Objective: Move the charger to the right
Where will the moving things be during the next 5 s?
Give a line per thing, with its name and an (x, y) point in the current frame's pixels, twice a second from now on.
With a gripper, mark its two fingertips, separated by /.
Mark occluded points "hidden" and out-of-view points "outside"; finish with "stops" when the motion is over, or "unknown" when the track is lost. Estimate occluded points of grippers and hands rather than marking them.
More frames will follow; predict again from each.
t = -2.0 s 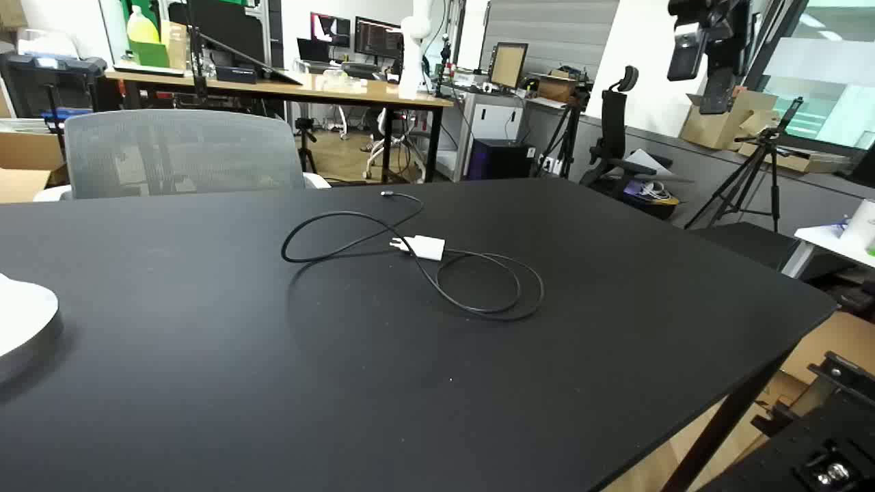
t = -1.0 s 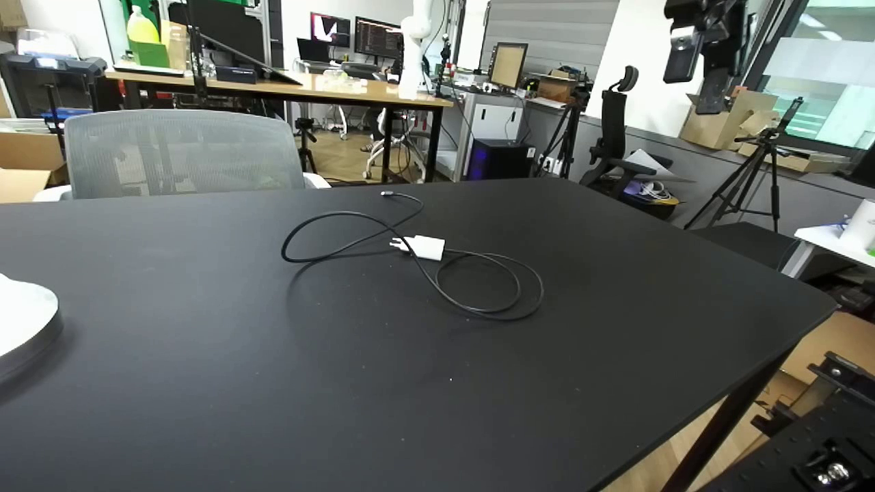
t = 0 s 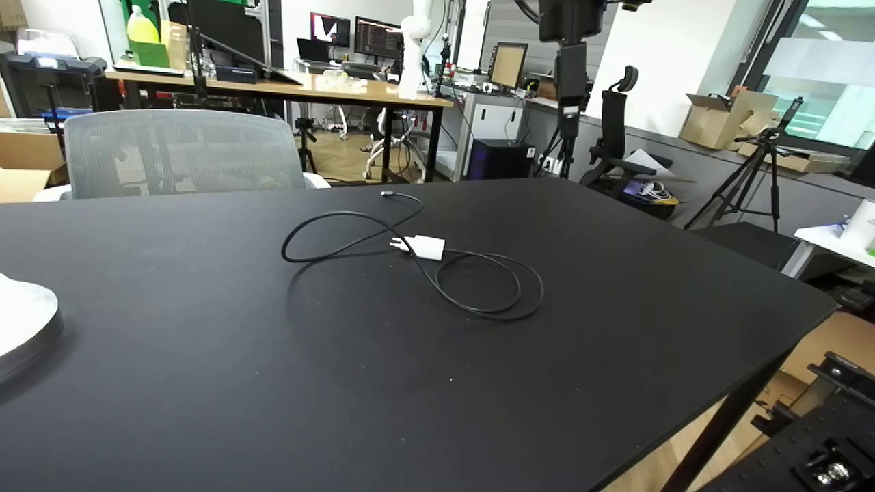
white charger with black cable: (418, 254) (418, 254) (418, 254) (418, 254) (418, 254) (418, 254) (419, 255) (424, 253) (420, 240) (407, 220) (423, 216)
gripper: (562, 126)/(567, 137) (504, 141)/(489, 159) (500, 146)/(487, 165) (462, 180)/(453, 203) (450, 206)/(439, 229) (436, 224)/(423, 248) (435, 243)/(427, 260) (441, 245)/(436, 256) (455, 204)/(444, 212) (461, 158)/(442, 160) (495, 148)/(472, 146)

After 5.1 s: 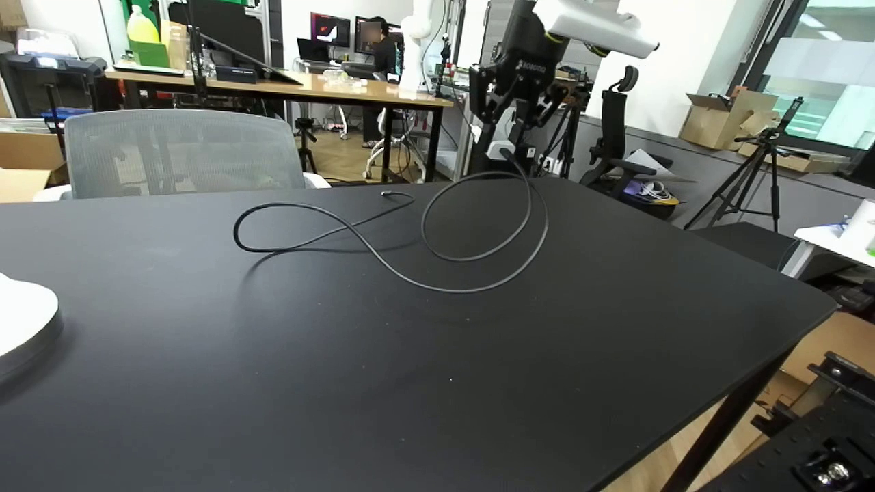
white charger with black cable: (429, 216) (495, 236) (558, 216) (552, 229) (513, 242) (477, 252) (466, 259) stops
gripper: (508, 151)/(484, 149) (571, 152)/(544, 149) (654, 121)/(622, 117) (686, 159)/(654, 152) (617, 178)/(590, 171) (593, 211)/(569, 204) (589, 220)/(551, 212) (585, 202)/(536, 197) (523, 158)/(477, 155) (472, 178)/(423, 173) (493, 187)/(445, 183)

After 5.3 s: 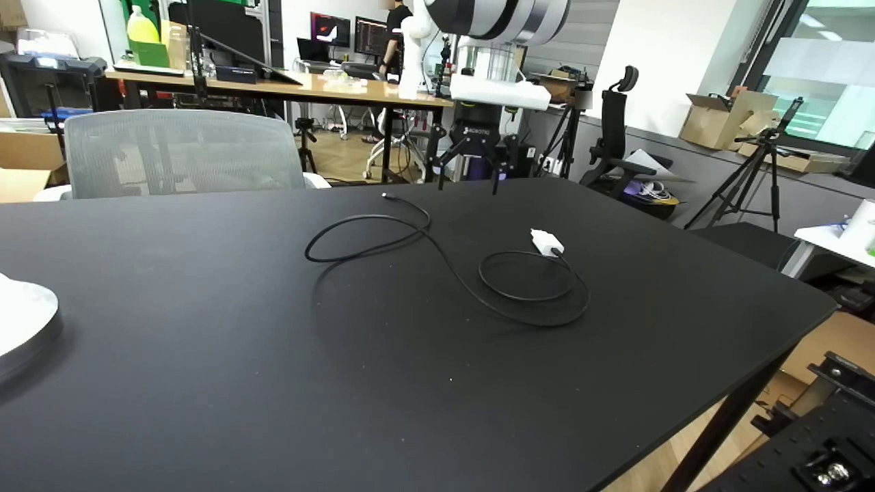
white charger with black cable: (465, 258) (465, 258) (465, 258) (465, 258) (464, 258) (464, 258) (477, 252) (504, 248) (535, 253) stops
gripper: (490, 193)/(442, 190) (466, 196)/(419, 192) (451, 212)/(405, 208) (439, 223)/(401, 219) (425, 221)/(411, 219) (425, 221)/(423, 220) (456, 198)/(453, 197) (524, 190)/(520, 189) (600, 219)/(597, 217) (606, 229)/(603, 227) (595, 228)/(592, 226)

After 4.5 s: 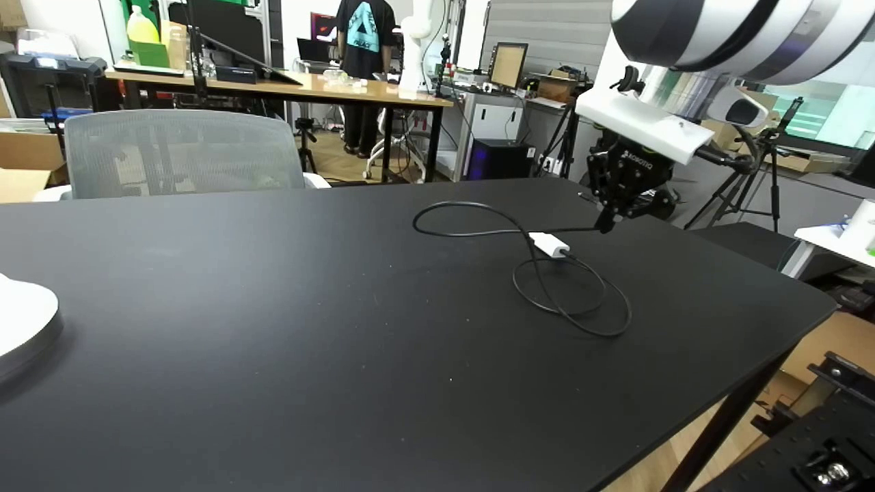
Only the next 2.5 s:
gripper: (604, 229)/(601, 227) (595, 230)/(593, 228) (597, 261)/(594, 259) (599, 268)/(580, 255) (606, 249)/(562, 226) (610, 219)/(556, 204)

